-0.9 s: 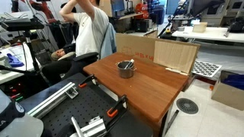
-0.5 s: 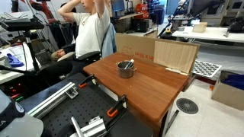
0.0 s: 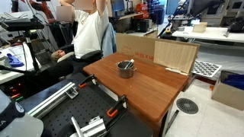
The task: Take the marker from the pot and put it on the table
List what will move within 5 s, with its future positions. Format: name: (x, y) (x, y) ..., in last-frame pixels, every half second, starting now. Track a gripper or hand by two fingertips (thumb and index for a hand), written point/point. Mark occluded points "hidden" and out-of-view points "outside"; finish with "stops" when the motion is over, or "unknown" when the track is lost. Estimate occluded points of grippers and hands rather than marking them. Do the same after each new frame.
human hand on the left: outside outside outside outside outside outside outside outside (22, 33)/(20, 33) (14, 43)/(11, 41) (18, 45)/(13, 45)
human hand on the right: outside outside outside outside outside outside outside outside (22, 36)/(21, 38) (15, 48)/(11, 48) (14, 48)/(10, 49)
gripper: outside (97, 8)/(86, 13) (111, 29)/(100, 28) (118, 39)/(109, 34) (121, 48)/(114, 42) (125, 55)/(120, 48) (132, 60)/(127, 54) (134, 63)/(129, 58) (133, 63)/(130, 60) (132, 63)/(131, 62) (134, 60)/(132, 59)

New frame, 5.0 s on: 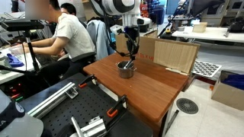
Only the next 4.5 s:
white marker with black cap: (128, 64) (128, 51) (115, 47) (109, 53) (111, 61) (114, 66) (117, 67) (120, 70) stops
gripper: (134, 60)/(132, 59) (135, 45)/(134, 43) (121, 37)/(119, 36) (114, 48)/(113, 48) (115, 57)/(114, 56) (119, 60)/(118, 60) (122, 61)/(120, 61) (126, 60)/(121, 62) (130, 55)/(119, 60) (129, 45)/(118, 50)

